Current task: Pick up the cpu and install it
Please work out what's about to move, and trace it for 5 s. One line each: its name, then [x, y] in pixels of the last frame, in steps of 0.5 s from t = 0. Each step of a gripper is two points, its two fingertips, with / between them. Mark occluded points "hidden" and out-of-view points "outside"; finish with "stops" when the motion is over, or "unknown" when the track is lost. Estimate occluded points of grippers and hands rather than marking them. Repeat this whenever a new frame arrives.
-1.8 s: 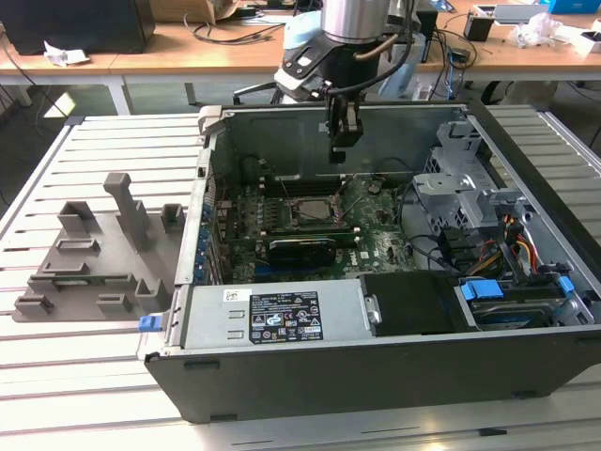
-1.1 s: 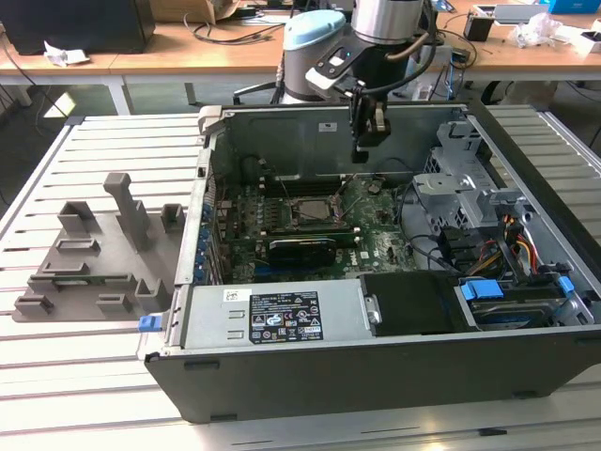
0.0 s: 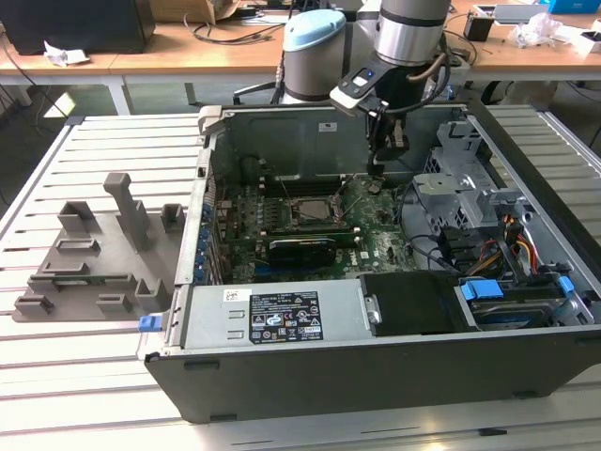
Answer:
metal CPU socket retention frame: [343, 191] [343, 191] [340, 191] [335, 191] [328, 196] [321, 202] [315, 208] stops
thin metal socket lever: [350, 208] [350, 208] [346, 206] [339, 203] [337, 203] [334, 204] [332, 204] [327, 207] [323, 210] [318, 213] [316, 216]
gripper: [378, 177]/[378, 177] [377, 183]/[377, 183] [355, 191]/[355, 191] [351, 191]/[350, 191] [349, 192]/[349, 192] [346, 193]/[346, 193] [331, 199]/[331, 199] [318, 204]/[318, 204] [308, 206]/[308, 206] [300, 209]/[300, 208] [299, 210]/[299, 210]

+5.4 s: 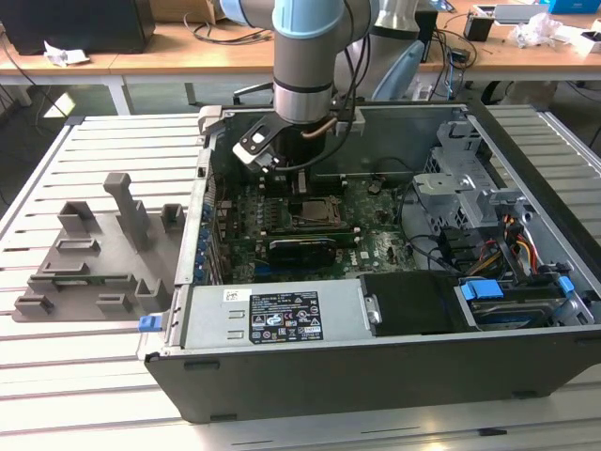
gripper: [299, 211]/[299, 211] [300, 211]/[300, 211] [301, 212]/[301, 211] [302, 211]/[302, 211] [303, 207]/[303, 206] [313, 206]/[313, 206] [329, 205]/[329, 205] [332, 202]/[332, 201] [333, 193]/[333, 192] [334, 182]/[334, 182] [335, 176]/[335, 176]

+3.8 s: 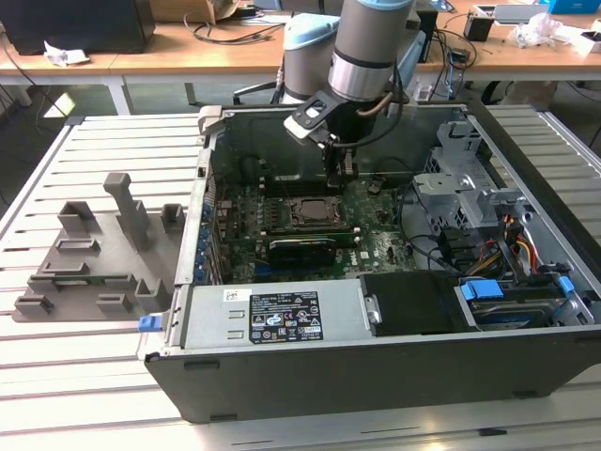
gripper: [333, 196]/[333, 196] [334, 185]/[334, 185] [335, 178]/[335, 178] stops

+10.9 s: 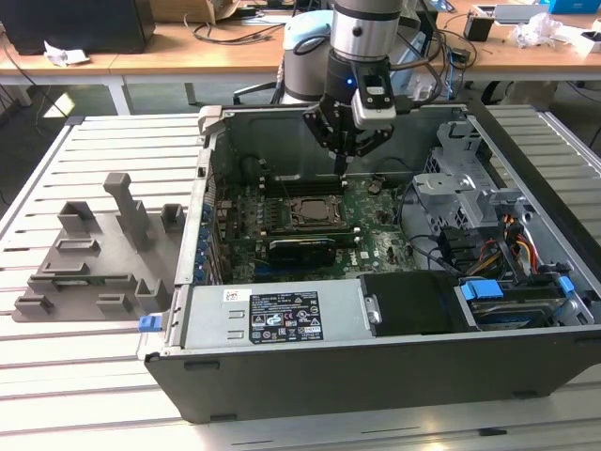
gripper: [345, 174]/[344, 174] [345, 175]/[345, 175] [345, 175]/[345, 175] [346, 175]/[345, 175] [346, 175]/[346, 175] [347, 175]/[346, 175] [347, 175]/[347, 175] [347, 174]/[347, 174] [345, 174]/[344, 174] [332, 174]/[331, 174] [318, 173]/[318, 173]

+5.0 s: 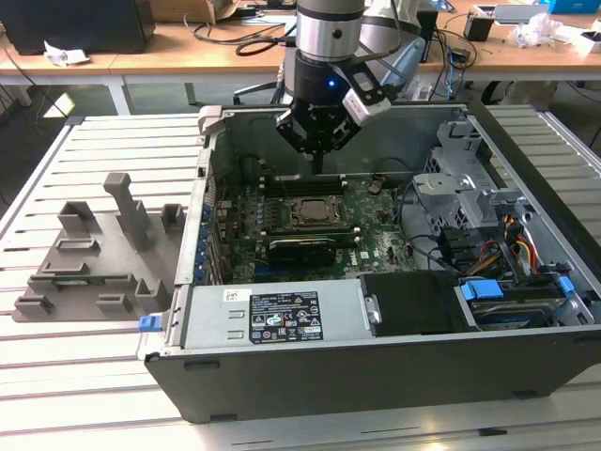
thin metal socket lever: [285, 187] [285, 187] [285, 187] [285, 187] [285, 187] [285, 187] [287, 186] [299, 186] [309, 189] stops
gripper: [318, 173]/[318, 173] [305, 172]/[304, 172] [292, 170]/[292, 170] [280, 170]/[279, 170] [273, 170]/[273, 170] [274, 171]/[273, 171] [284, 172]/[284, 172] [299, 173]/[298, 173] stops

